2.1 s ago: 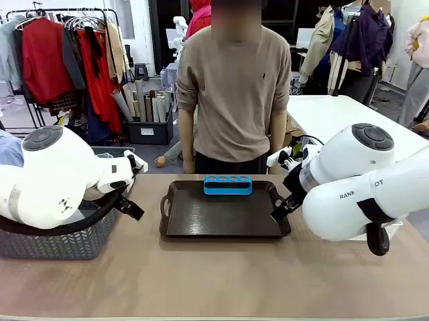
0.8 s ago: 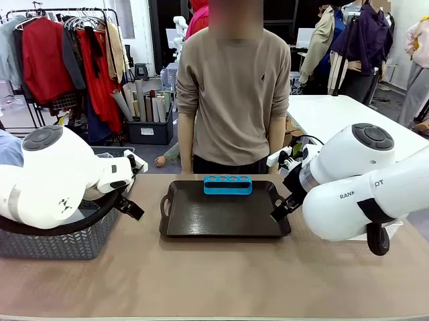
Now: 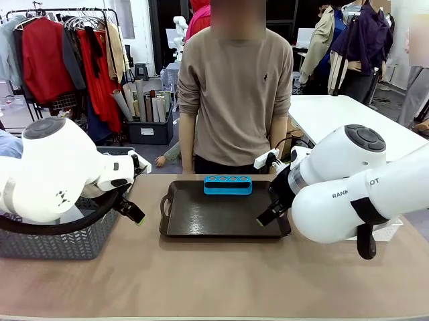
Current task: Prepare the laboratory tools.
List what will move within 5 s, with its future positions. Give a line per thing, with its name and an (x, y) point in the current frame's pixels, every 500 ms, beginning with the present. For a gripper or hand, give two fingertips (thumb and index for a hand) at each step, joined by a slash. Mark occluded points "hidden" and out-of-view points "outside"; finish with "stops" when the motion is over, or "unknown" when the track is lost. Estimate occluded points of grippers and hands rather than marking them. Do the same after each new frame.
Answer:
left gripper: (140, 224)/(143, 221) (140, 200)/(143, 197) (139, 183)/(142, 181) (136, 179)/(139, 176) (134, 156)/(137, 153) (121, 119)/(123, 116) (113, 105)/(115, 102) (111, 102)/(114, 99) (112, 102)/(115, 99) (112, 102)/(115, 99) (108, 101)/(111, 98)
right gripper: (261, 225)/(258, 222) (274, 200)/(271, 197) (284, 183)/(281, 180) (289, 179)/(286, 176) (291, 160)/(288, 156) (314, 120)/(312, 117) (327, 93)/(324, 89) (327, 85)/(325, 81) stops
hand on the right: (269, 184)/(273, 192) (269, 185)/(272, 193) (268, 185)/(271, 193) (265, 184)/(269, 192) (263, 183)/(267, 191) (262, 183)/(266, 191) (262, 183)/(266, 191) (269, 176)/(273, 182) (279, 163)/(285, 167) (327, 172)/(336, 175) (342, 194)/(353, 201)

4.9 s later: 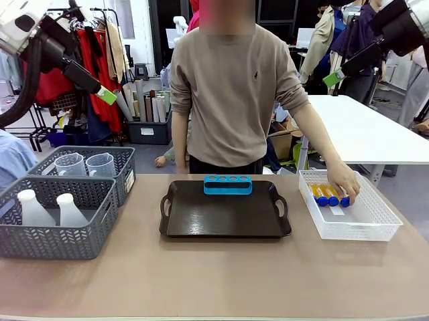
yellow test tube with blue cap: (339, 195) (349, 185) (292, 116) (243, 58) (229, 16) (230, 22) (232, 29) (241, 92) (248, 153) (244, 173) (244, 177)
left gripper: (112, 102)/(115, 99) (92, 98)/(95, 96) (65, 116)/(68, 114) (62, 124)/(66, 122) (58, 127)/(65, 125) (53, 141)/(66, 140) (48, 155)/(68, 154) (46, 162)/(69, 160) (48, 169)/(70, 168) (49, 175)/(70, 175) (53, 178)/(71, 176)
hand on the right: (341, 196)/(351, 204) (347, 186)/(361, 187) (292, 104)/(301, 112) (244, 40)/(240, 49) (235, 1)/(227, 1) (237, 6)/(229, 7) (239, 11)/(231, 12) (243, 75)/(241, 84) (251, 138)/(249, 145) (244, 159)/(246, 165) (253, 159)/(266, 164)

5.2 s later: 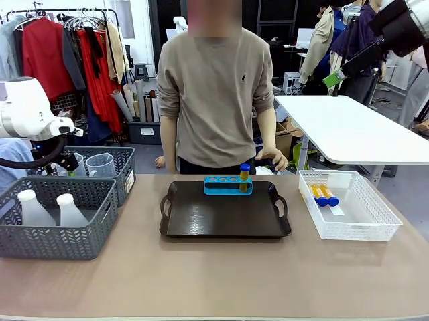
yellow test tube with blue cap: (328, 195) (328, 195) (328, 195) (328, 178) (297, 121) (252, 55) (231, 15) hidden (227, 19) (229, 71) (233, 157)
clear plastic measuring cup: (70, 171) (71, 170) (71, 168) (70, 153) (65, 132) (59, 117) (58, 113) (51, 89) (45, 51) (46, 34) (48, 30)
left gripper: (55, 179)/(71, 177) (62, 178)/(68, 177) (62, 176)/(65, 175) (58, 160)/(61, 159) (48, 137)/(52, 136) (37, 121)/(41, 120) (36, 117)/(39, 116) (26, 92)/(30, 90) (14, 50)/(19, 48) (14, 30)/(18, 29) (16, 25)/(20, 24)
hand on the right: (256, 159)/(274, 164) (295, 167)/(307, 170) (322, 191)/(334, 196) (326, 179)/(339, 179) (298, 111)/(301, 117) (257, 38)/(252, 45) outside outside (235, 0)/(227, 2) (234, 53)/(229, 56) (234, 142)/(232, 146)
hand on the left: (178, 179)/(174, 188) (180, 181)/(176, 189) (189, 181)/(185, 189) (191, 181)/(187, 189) (191, 181)/(187, 189) (191, 182)/(187, 190) (190, 182)/(186, 190) (188, 183)/(184, 191) (185, 183)/(181, 191) (183, 182)/(179, 191) (180, 181)/(176, 189)

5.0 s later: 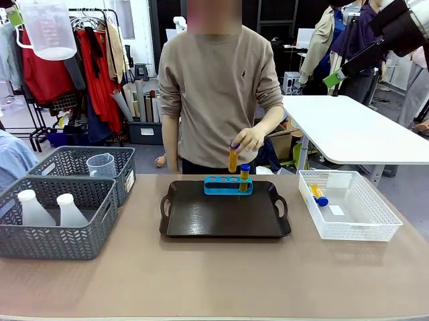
yellow test tube with blue cap: (233, 157) (233, 164) (234, 171) (234, 177) stops
yellow test tube with blue cap: (319, 195) (319, 195) (319, 195) (319, 195) (321, 196) (325, 193) (318, 164) (285, 100) (249, 49) (231, 16) hidden
clear plastic measuring cup: (48, 30) (87, 60) (126, 90) (165, 120) (175, 129) (196, 151) (225, 182) (240, 194) (250, 198) stops
left gripper: (16, 25)/(20, 24) (58, 56)/(62, 55) (100, 86)/(103, 85) (141, 117)/(145, 116) (153, 126)/(156, 125) (175, 148)/(179, 147) (206, 178)/(209, 177) (222, 189)/(225, 188) (232, 194)/(235, 192) (232, 193)/(236, 190) (225, 185)/(234, 180)
hand on the right: (234, 142)/(232, 146) (258, 149)/(259, 153) (282, 156)/(286, 160) (306, 163)/(313, 167) (314, 184)/(325, 190) (322, 194)/(335, 198) (318, 159)/(330, 162) (290, 86)/(294, 94) (255, 31)/(249, 38) (238, 3)/(231, 4) outside
hand on the left: (180, 181)/(176, 189) (179, 181)/(175, 189) (177, 180)/(173, 188) (176, 179)/(172, 188) (183, 180)/(179, 188) (189, 181)/(185, 189) stops

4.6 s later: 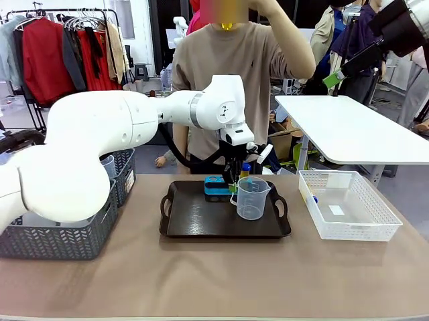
yellow test tube with blue cap: (228, 9) hidden hidden hidden hidden hidden (223, 114) (224, 161) (224, 175) stops
left gripper: (232, 193)/(237, 189) (223, 183)/(234, 178) (217, 165)/(228, 160) (206, 144)/(213, 140) (184, 128)/(185, 122) (114, 128)/(100, 117) (72, 129)/(49, 115) (67, 135)/(44, 123) (42, 157)/(14, 154) (35, 181)/(3, 180) (44, 199)/(13, 200)
hand on the right: (236, 0)/(229, 0) outside outside outside outside outside (227, 100)/(220, 97) (227, 148)/(221, 149) (226, 160)/(221, 164) (231, 154)/(233, 161) (267, 154)/(273, 156)
hand on the left: (189, 182)/(185, 190) (188, 183)/(184, 191) (188, 183)/(184, 191) (187, 183)/(183, 191) (187, 183)/(183, 191) (187, 183)/(183, 191) (187, 183)/(183, 191) (188, 183)/(184, 191) (186, 183)/(182, 191) (182, 181)/(178, 190) (177, 179)/(173, 188)

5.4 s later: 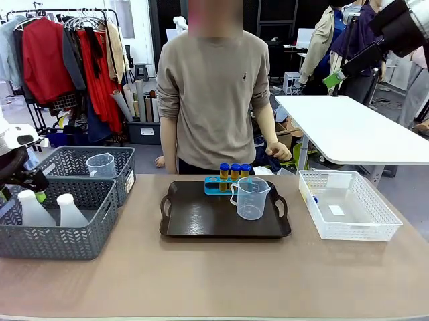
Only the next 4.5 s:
yellow test tube with blue cap: (310, 195) (310, 195) (311, 195) (316, 183) (302, 136) (256, 65) hidden hidden hidden (225, 9)
white conical flask: (37, 215) (37, 215) (36, 212) (38, 185) (47, 137) (52, 113) (55, 103) (74, 73) (111, 58) (148, 68)
left gripper: (42, 201)/(9, 204) (38, 203)/(15, 204) (34, 200)/(17, 199) (37, 170)/(19, 169) (47, 119)/(29, 114) (54, 94)/(36, 88) (56, 83)/(38, 77) (73, 51)/(55, 46) (111, 37)/(96, 32) (149, 49)/(137, 43)
hand on the right: (268, 154)/(275, 156) (294, 165)/(302, 168) (310, 180)/(320, 186) (314, 181)/(326, 190) (304, 129)/(309, 138) (261, 48)/(254, 60) outside outside outside (234, 0)/(226, 0)
hand on the left: (178, 180)/(174, 189) (185, 180)/(181, 189) (191, 180)/(187, 188) (193, 180)/(189, 188) (193, 180)/(189, 188) (192, 181)/(188, 189) (191, 182)/(187, 190) stops

